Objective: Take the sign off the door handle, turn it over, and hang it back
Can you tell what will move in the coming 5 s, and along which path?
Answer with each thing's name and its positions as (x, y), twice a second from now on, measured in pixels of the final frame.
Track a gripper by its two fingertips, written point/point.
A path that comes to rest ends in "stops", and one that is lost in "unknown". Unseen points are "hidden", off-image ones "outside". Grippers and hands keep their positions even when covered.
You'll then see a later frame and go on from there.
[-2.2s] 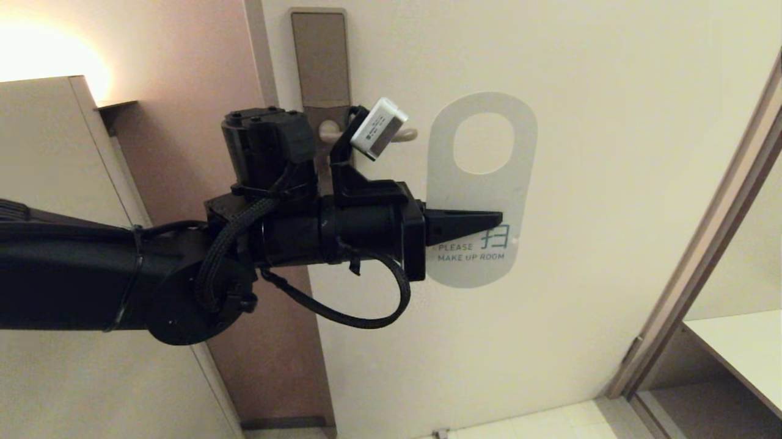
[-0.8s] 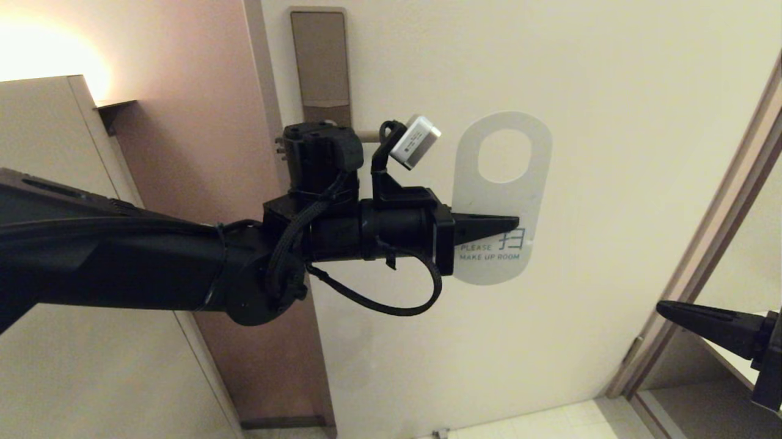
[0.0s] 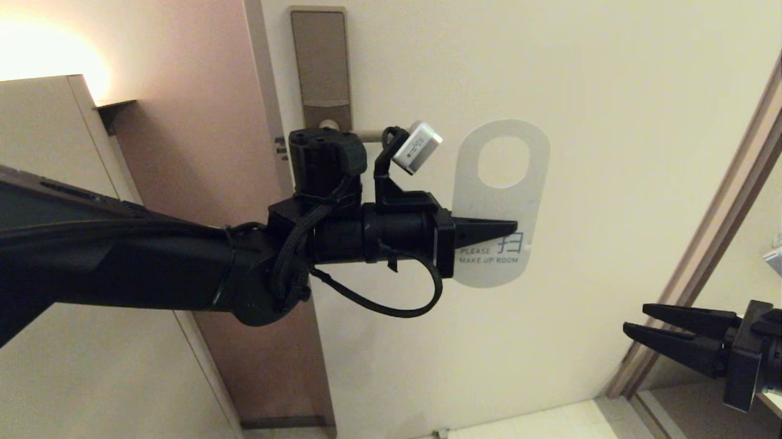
door hanger sign: (500, 204) (506, 206) (517, 210) (527, 215) (537, 218) (547, 221) (553, 218) stops
robot's left gripper: (509, 228)/(510, 229) (515, 231)/(516, 232) (528, 237)/(529, 238) (540, 239)/(541, 240) (545, 244)/(547, 245) (547, 245)/(549, 246) (562, 242)/(564, 243) (564, 241)/(565, 242) (568, 241)/(570, 242) stops
robot's right gripper: (624, 322)/(643, 304) (610, 330)/(631, 298) (578, 321)/(598, 280) (555, 314)/(571, 270) (527, 303)/(542, 257) (519, 310)/(532, 261) (521, 324)/(530, 272) (522, 330)/(530, 276) (522, 332)/(526, 275) (522, 331)/(518, 269) (519, 328)/(514, 266)

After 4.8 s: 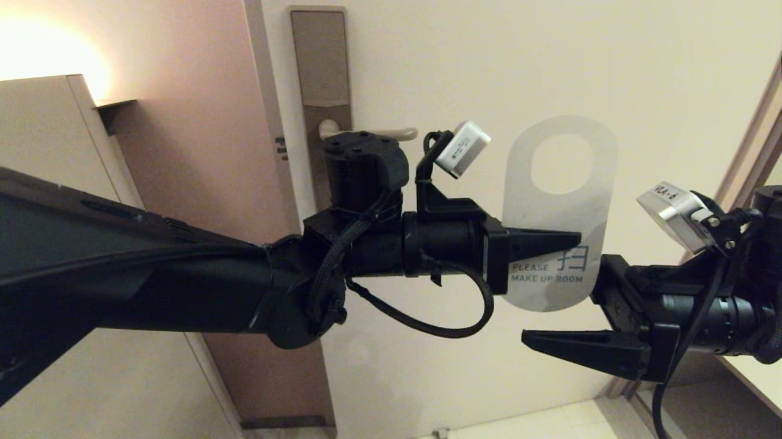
door hanger sign: (558, 215) (555, 216) (554, 216) (559, 219) (565, 222) (568, 223) (572, 219) (584, 222) stops
robot's left gripper: (570, 241)/(571, 242) (567, 242)/(569, 243) (566, 245)/(567, 246) (567, 246)/(569, 247) (576, 253)/(578, 254) (579, 253)/(581, 254) (595, 261)/(597, 262) (590, 258)/(634, 285) (562, 253)/(621, 293) (521, 240)/(575, 278) (485, 230)/(533, 264)
robot's right gripper: (522, 333)/(516, 269) (518, 319)/(516, 262) (521, 313)/(520, 259) (522, 315)/(519, 260) (522, 314)/(520, 261) (522, 286)/(522, 282) (526, 285)/(526, 283) (531, 290)/(530, 288) (533, 293)/(533, 291) stops

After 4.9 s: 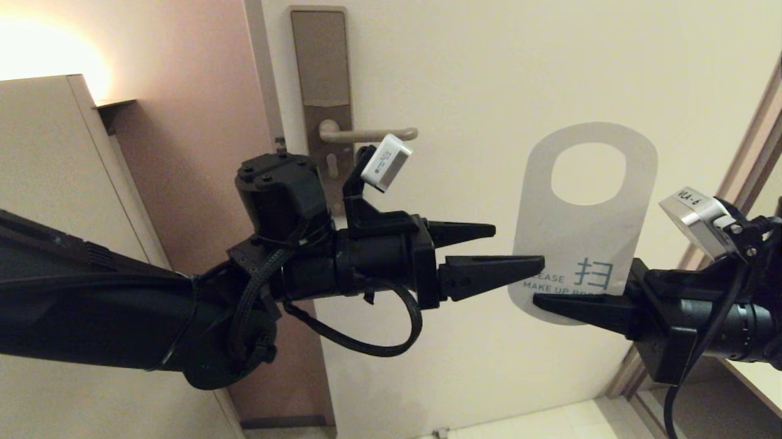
door hanger sign: (583, 224) (584, 221) (585, 218) (586, 214) (587, 211) (588, 209) (592, 204) (598, 200) (604, 196) stops
robot's left gripper: (490, 233)/(538, 268) (462, 220)/(502, 251) (452, 237)/(455, 239) (410, 259)/(410, 260) (352, 264)/(353, 265) (264, 259)/(266, 260) (169, 279)/(171, 280) (97, 307)/(99, 307) (62, 339)/(64, 339) (44, 410)/(46, 410) (55, 437)/(57, 438)
robot's right gripper: (535, 295)/(535, 294) (541, 287)/(541, 286) (542, 285)/(542, 283) (541, 279)/(541, 277) (543, 272)/(543, 271) (543, 270)/(544, 269) (545, 266)/(545, 265) (549, 263)/(550, 262) (552, 261)/(553, 260) stops

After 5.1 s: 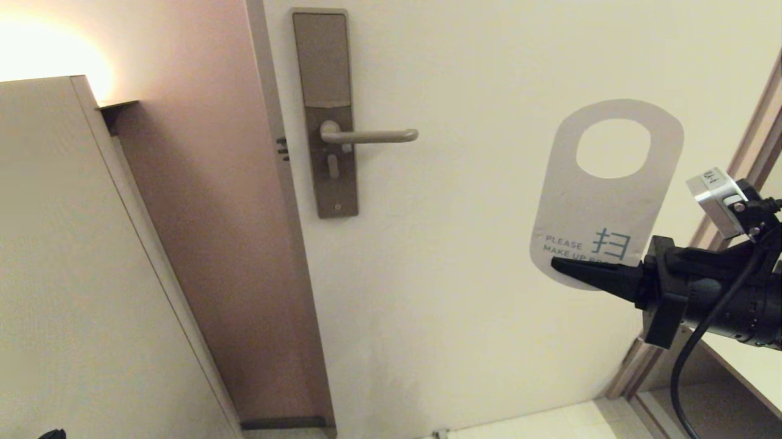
door hanger sign: (606, 195) (602, 196) (594, 201) (582, 209) (573, 215) (570, 217) (551, 209) (532, 199) (512, 190) (491, 179) (474, 163)
robot's right gripper: (554, 259)/(555, 257) (553, 257)/(554, 256) (549, 261)/(550, 259) (543, 266)/(544, 264) (539, 276)/(540, 275) (537, 271)/(538, 269) (526, 254)/(527, 253) (511, 251)/(511, 250) (498, 239)/(498, 239) (481, 229)/(482, 229) (463, 211)/(464, 210)

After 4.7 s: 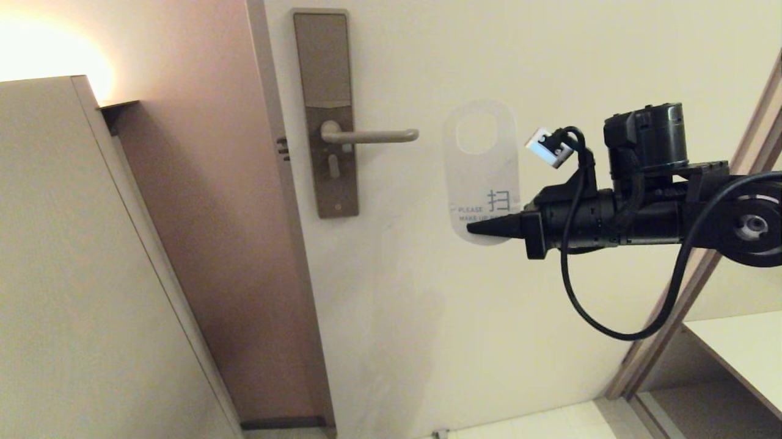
door hanger sign: (481, 173) (467, 155) (457, 154) (456, 156) (446, 150) (437, 155) (427, 161) (416, 162) (408, 162) (407, 164) (395, 173)
robot's right gripper: (470, 223)/(471, 223) (455, 203)/(456, 202) (447, 199)/(448, 198) (447, 200)/(448, 200) (437, 192)/(438, 192) (427, 197)/(428, 197) (417, 204)/(418, 204) (410, 204)/(411, 204) (404, 204)/(405, 203) (401, 207)/(402, 207) (386, 213)/(387, 212)

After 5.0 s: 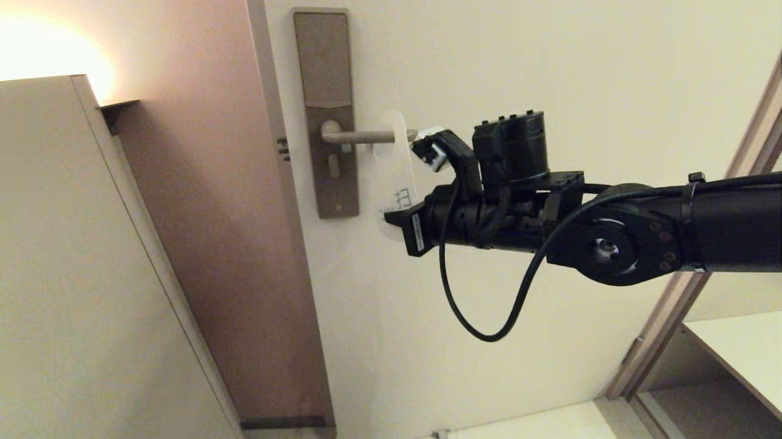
door hanger sign: (395, 173) (387, 180) stops
robot's right gripper: (386, 213)/(387, 212) (377, 223)/(378, 222) (371, 234)/(372, 233) (359, 253)/(385, 237) (376, 246)/(415, 225) (392, 243)/(433, 221) (416, 233)/(417, 232) (407, 217)/(408, 216) (405, 204)/(406, 204) (467, 201)/(468, 201) (562, 186)/(563, 185)

